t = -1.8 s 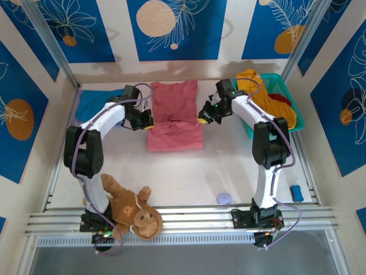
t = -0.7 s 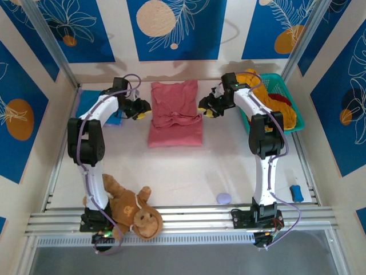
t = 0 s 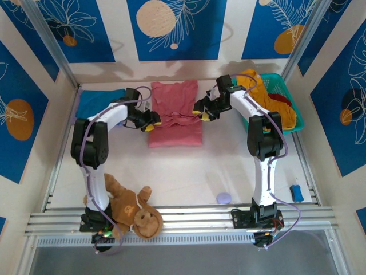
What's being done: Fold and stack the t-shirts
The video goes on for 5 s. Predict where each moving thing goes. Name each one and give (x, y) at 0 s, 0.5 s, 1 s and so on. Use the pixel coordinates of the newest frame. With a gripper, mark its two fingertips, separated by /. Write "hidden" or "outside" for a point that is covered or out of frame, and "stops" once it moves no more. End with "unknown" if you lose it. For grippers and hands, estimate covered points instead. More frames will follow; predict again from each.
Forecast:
pink t-shirt: (175, 115) (175, 115) (172, 113) (172, 113) (172, 113) (172, 113) (172, 115) (175, 124) (177, 134) (179, 138) (179, 138)
robot's left gripper: (154, 128)/(161, 124) (159, 125)/(159, 125) (154, 111)/(154, 111) (152, 112)/(155, 107) (153, 108)/(156, 101) (152, 110)/(156, 103) (151, 127)/(156, 120) (154, 146)/(160, 141) (155, 158)/(163, 153) (147, 163)/(155, 161) (146, 172)/(153, 170)
robot's right gripper: (193, 112)/(200, 117) (194, 112)/(200, 117) (193, 114)/(198, 119) (190, 116)/(195, 121) (187, 107)/(192, 113) (190, 104)/(195, 110) (177, 121)/(183, 126) (183, 139)/(190, 143) (190, 155)/(197, 159) (200, 168)/(207, 171) (202, 171)/(208, 174)

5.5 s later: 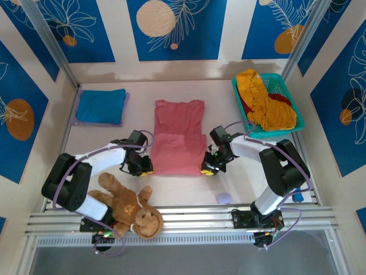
pink t-shirt: (179, 138) (180, 138) (182, 144) (184, 151) (185, 158) (185, 156) (185, 153) (185, 150) (186, 146) stops
robot's left gripper: (148, 173)/(152, 172) (154, 171)/(154, 171) (154, 168)/(154, 168) (153, 173)/(153, 173) (153, 170)/(153, 170) (154, 159)/(154, 159) (156, 148)/(156, 148) (159, 131)/(159, 131) (156, 122)/(163, 119) (166, 131)/(173, 128) (164, 139)/(172, 136)
robot's right gripper: (203, 172)/(205, 173) (204, 171)/(205, 172) (207, 171)/(207, 171) (209, 181)/(210, 181) (214, 189)/(214, 189) (216, 175)/(216, 175) (216, 159)/(216, 160) (215, 134)/(215, 134) (209, 119)/(215, 124) (196, 136)/(203, 141) (197, 137)/(207, 142)

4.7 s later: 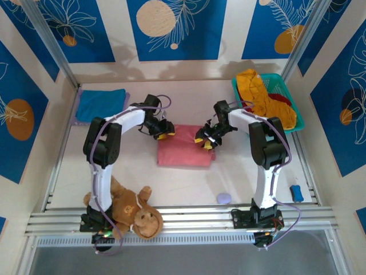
robot's right gripper: (195, 142)/(202, 147) (202, 145)/(214, 150) (202, 151)/(213, 154) (203, 150)/(207, 152) (200, 148)/(205, 149) (200, 148)/(200, 149) (204, 158)/(205, 158) (205, 160)/(208, 163) (207, 158)/(209, 159) (203, 162)/(207, 165) (202, 134)/(206, 137)

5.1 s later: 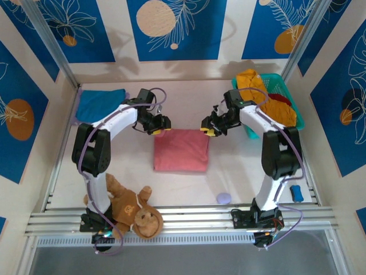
pink t-shirt: (181, 150) (181, 150) (181, 150) (182, 150) (183, 150) (174, 143) (159, 131) (147, 117) (141, 108) (133, 97) (128, 90)
robot's left gripper: (160, 132)/(169, 129) (159, 138)/(169, 135) (152, 145)/(163, 143) (157, 151)/(167, 150) (163, 151)/(166, 151) (157, 137)/(157, 137) (143, 121)/(144, 121) (133, 103)/(133, 103) (130, 95)/(131, 95) (128, 87)/(128, 87) (120, 78)/(120, 78)
robot's right gripper: (200, 130)/(205, 133) (201, 136)/(205, 139) (205, 134)/(210, 138) (209, 134)/(214, 138) (211, 134)/(216, 138) (212, 136)/(216, 140) (212, 136)/(216, 140) (211, 137)/(215, 141) stops

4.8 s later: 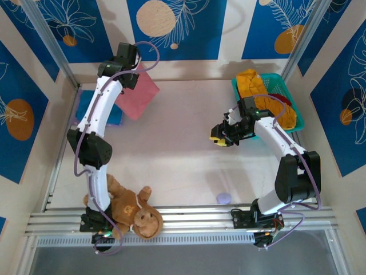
pink t-shirt: (132, 91) (123, 89) (114, 90) (109, 94) (106, 96) (102, 99) (99, 103) stops
robot's left gripper: (123, 78)/(124, 78) (114, 77)/(114, 77) (105, 79)/(105, 79) (101, 83)/(101, 83) (94, 84)/(94, 84) (84, 90)/(84, 90) (80, 102)/(80, 102) (69, 102)/(86, 97) (77, 95)/(98, 89) (111, 122)/(130, 125) (108, 138)/(128, 139)
robot's right gripper: (210, 138)/(215, 142) (210, 138)/(215, 142) (210, 138)/(215, 142) (210, 137)/(215, 141) (212, 138)/(217, 142) (212, 136)/(217, 140) (211, 134)/(216, 138) (210, 132)/(219, 138) (218, 123)/(232, 133) (231, 131)/(249, 134) (239, 128)/(258, 130)

